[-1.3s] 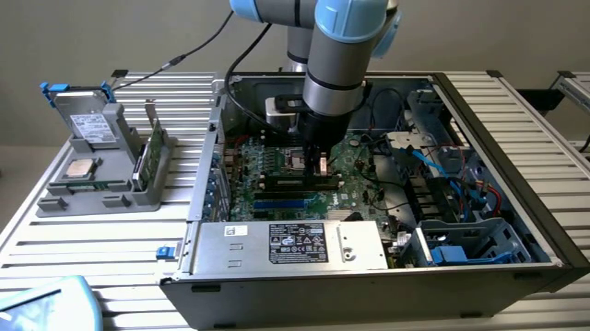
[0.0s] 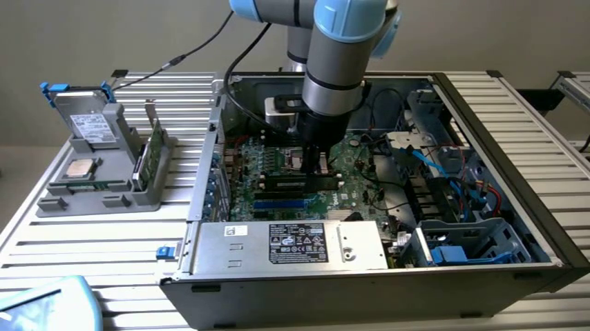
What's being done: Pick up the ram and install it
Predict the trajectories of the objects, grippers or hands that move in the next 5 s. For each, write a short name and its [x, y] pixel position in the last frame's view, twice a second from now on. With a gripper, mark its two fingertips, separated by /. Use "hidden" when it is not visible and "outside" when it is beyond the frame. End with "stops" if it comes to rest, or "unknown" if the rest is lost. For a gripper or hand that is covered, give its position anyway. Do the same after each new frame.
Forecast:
gripper: [306, 174]/[309, 189] [303, 171]/[306, 188] [302, 169]/[305, 186] [302, 173]/[304, 182] [303, 176]/[303, 177] stops

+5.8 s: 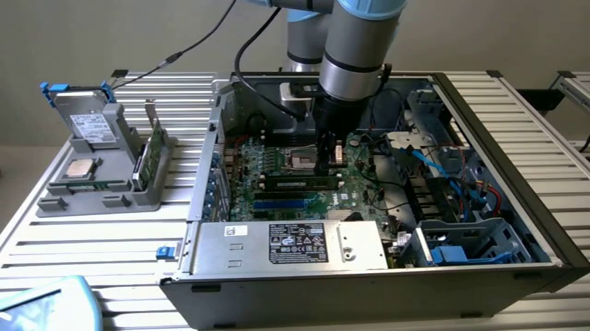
gripper: [320, 173]/[320, 173] [320, 173]/[320, 174] [320, 175]/[320, 175] [320, 176]/[320, 177] [320, 178]/[320, 178] [319, 179]/[320, 179] [320, 177]/[320, 177] [317, 177]/[317, 177] [308, 177]/[308, 177] [301, 177]/[301, 177] [295, 177]/[295, 177]

